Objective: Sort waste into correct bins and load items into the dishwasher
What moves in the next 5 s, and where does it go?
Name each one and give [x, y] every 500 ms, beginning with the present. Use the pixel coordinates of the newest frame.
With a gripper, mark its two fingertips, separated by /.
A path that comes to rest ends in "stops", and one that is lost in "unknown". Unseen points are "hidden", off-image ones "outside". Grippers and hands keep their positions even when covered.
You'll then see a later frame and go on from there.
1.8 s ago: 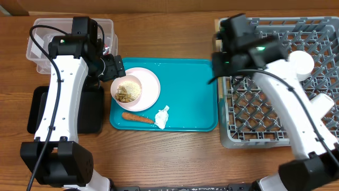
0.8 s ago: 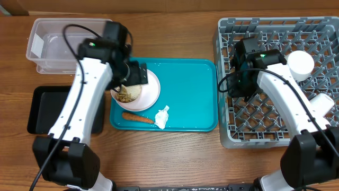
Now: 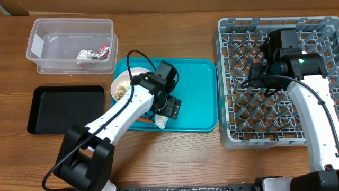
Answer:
crumpled white napkin: [162, 117] [162, 117] [160, 116] [160, 107] hidden [104, 54] hidden [104, 54] stops
robot's left gripper: [154, 108]/[175, 113] [152, 115]/[171, 120] [155, 120]/[166, 122] [159, 102]/[160, 102] [108, 47]/[108, 47] [80, 45]/[95, 39] [120, 72]/[134, 68] [137, 88]/[150, 85] [138, 90]/[150, 86] [140, 88]/[150, 85] [144, 89]/[144, 88]

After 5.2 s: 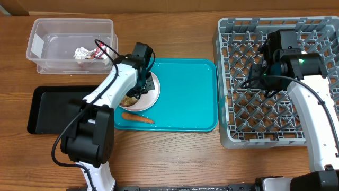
small pink bowl: [126, 92] [110, 93] [95, 94] [85, 98] [79, 93] [79, 91] [80, 89] [80, 88] [107, 87] [164, 72] [176, 81]
rice and peanut scraps: [128, 95] [110, 95] [94, 97] [80, 106] [76, 111] stops
robot's left gripper: [142, 91]/[142, 91] [131, 87]/[131, 86] [107, 82]/[107, 82] [89, 87]/[89, 87] [75, 83]/[75, 83] [73, 79]/[73, 79] [72, 78]/[72, 78] [72, 78]/[72, 77] [108, 79]/[108, 79] [174, 74]/[174, 74] [191, 91]/[193, 92]

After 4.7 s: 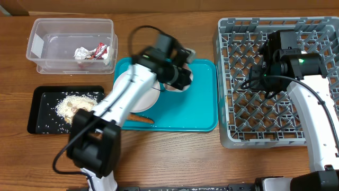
small pink bowl: [177, 77] [175, 84] [174, 86] [174, 86] [189, 74] [215, 54] [240, 33] [282, 38] [305, 45] [299, 46] [292, 46]
robot's left gripper: [190, 82]/[190, 82] [187, 93]/[188, 93] [145, 67]/[158, 69] [82, 77]/[103, 67] [79, 78]/[101, 67] stops
robot's right gripper: [252, 83]/[262, 84] [252, 84]/[262, 84] [235, 64]/[249, 65] [194, 80]/[207, 77] [186, 91]/[194, 90] [195, 89]/[195, 89] [262, 37]/[262, 37] [320, 40]/[320, 40] [313, 51]/[314, 51] [304, 52]/[304, 52] [300, 55]/[301, 55]

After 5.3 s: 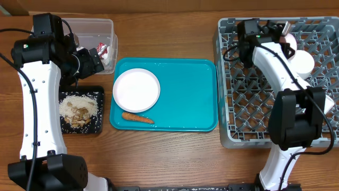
small pink bowl: [286, 47] hidden hidden hidden [260, 60] [260, 60] [260, 60] [260, 60] hidden [260, 63] [259, 64]
pale pink plate: [136, 90] [136, 90] [136, 90] [136, 90] [136, 90] [142, 90] [179, 66] [240, 34] [267, 39] [264, 41] [256, 45]
robot's right gripper: [294, 55]/[294, 55] [279, 64]/[281, 64] [253, 76]/[263, 76] [206, 64]/[221, 63] [165, 83]/[178, 79] [163, 91]/[165, 90] [195, 60]/[195, 60] [276, 43]/[276, 43] [280, 56]/[280, 56] [280, 52]/[280, 52] [274, 54]/[274, 54]

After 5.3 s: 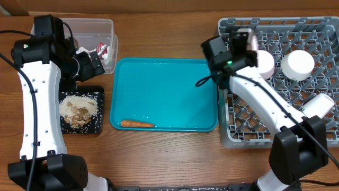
pale pink plate: [249, 50] [234, 53] stops
orange carrot: [137, 124] [137, 124] [137, 124] [137, 124] [137, 124] [138, 121] [140, 118] [142, 115] [142, 115] [119, 99] [73, 102]
robot's left gripper: [77, 83]/[103, 71] [77, 84]/[103, 71] [85, 92]/[111, 78] [121, 124]/[145, 111] [129, 128]/[147, 110] [131, 126]/[148, 108] [134, 120]/[146, 106] [136, 115]/[141, 109] [137, 114]/[140, 110] [118, 100]/[121, 97] [64, 101]/[66, 97]
robot's right gripper: [255, 58]/[256, 58] [222, 71]/[237, 69] [210, 74]/[229, 71] [259, 72]/[281, 78] [258, 72]/[280, 79] stops

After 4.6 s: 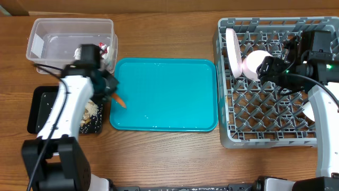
orange carrot: [113, 95] [63, 103] [65, 114] stops
robot's left gripper: [108, 94]/[111, 91] [55, 103]/[58, 99] [61, 116]/[64, 113] [58, 120]/[69, 107] [70, 82]/[94, 69] [94, 109]/[122, 102] [85, 110]/[116, 105] [85, 125]/[116, 121] stops
robot's right gripper: [257, 72]/[279, 79] [257, 74]/[279, 80] [257, 74]/[278, 81] [256, 74]/[279, 81] [227, 61]/[250, 60] [225, 81]/[251, 81] [237, 89]/[265, 87] [241, 108]/[270, 107] [242, 113]/[271, 112] [244, 112]/[273, 110] [244, 106]/[273, 103]

